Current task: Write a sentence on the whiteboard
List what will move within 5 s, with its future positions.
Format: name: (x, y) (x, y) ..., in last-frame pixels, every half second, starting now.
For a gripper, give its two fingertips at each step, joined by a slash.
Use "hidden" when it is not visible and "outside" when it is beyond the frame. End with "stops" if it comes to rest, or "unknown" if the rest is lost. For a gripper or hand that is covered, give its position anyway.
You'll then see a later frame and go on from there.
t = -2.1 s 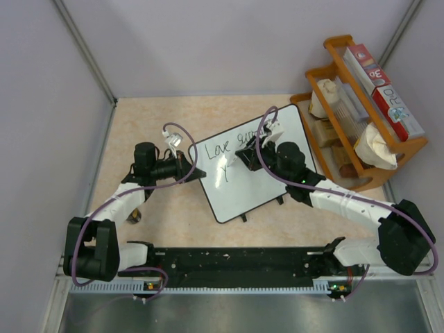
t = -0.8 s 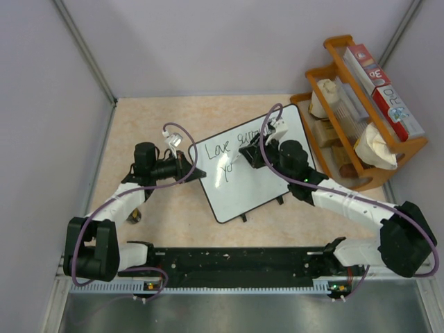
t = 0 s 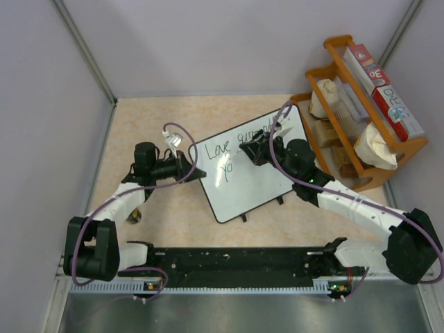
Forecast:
white marker pen: (246, 145) (247, 147) (247, 150) (248, 155) (249, 155) (249, 152) (250, 151) (255, 150) (262, 145) stops
robot's right gripper: (242, 144)/(243, 144) (246, 144)/(246, 144) (245, 147)/(245, 147) (245, 155)/(245, 155) (247, 152)/(248, 152) (248, 145)/(249, 145) (248, 150)/(249, 150) (252, 151)/(252, 150) (260, 143)/(261, 143) stops

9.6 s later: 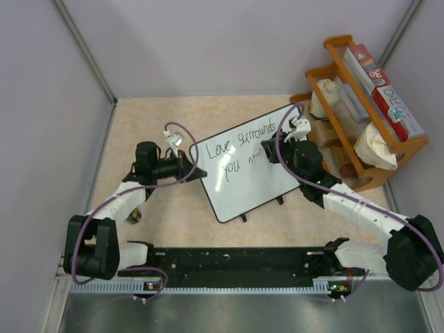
robot's right gripper: (264, 141)/(265, 141) (265, 147)/(266, 147) (267, 143)/(268, 143) (266, 139)/(266, 139) (265, 141)/(266, 141) (273, 137)/(274, 137) (271, 139)/(271, 139) (270, 140)/(271, 140) (271, 146)/(272, 146) (272, 141)/(273, 141) (273, 140)/(274, 140)

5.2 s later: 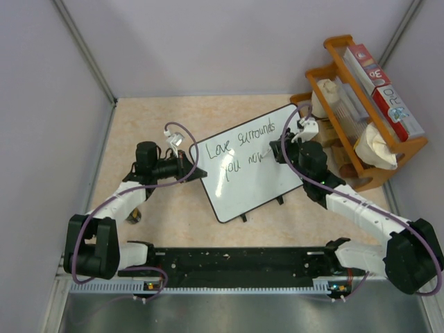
white marker pen: (274, 144) (275, 144) (276, 139) (279, 140) (283, 147) (285, 166) (285, 192) (285, 212) (279, 215) stops
robot's left gripper: (205, 174)/(205, 174) (205, 174)/(205, 174) (206, 174)/(206, 174) (206, 174)/(206, 174) (195, 174)/(205, 180) (179, 163)/(197, 170) (163, 158)/(184, 160) (164, 158)/(185, 161) (168, 159)/(188, 163) (154, 166)/(176, 162) (150, 169)/(171, 164)
robot's right gripper: (273, 142)/(274, 142) (274, 143)/(275, 143) (274, 136)/(275, 136) (280, 134)/(280, 134) (283, 142)/(284, 142) (283, 159)/(283, 159) (283, 198)/(284, 198) (284, 210)/(287, 211) (278, 195)/(297, 202) (293, 176)/(316, 179) (313, 166)/(339, 170)

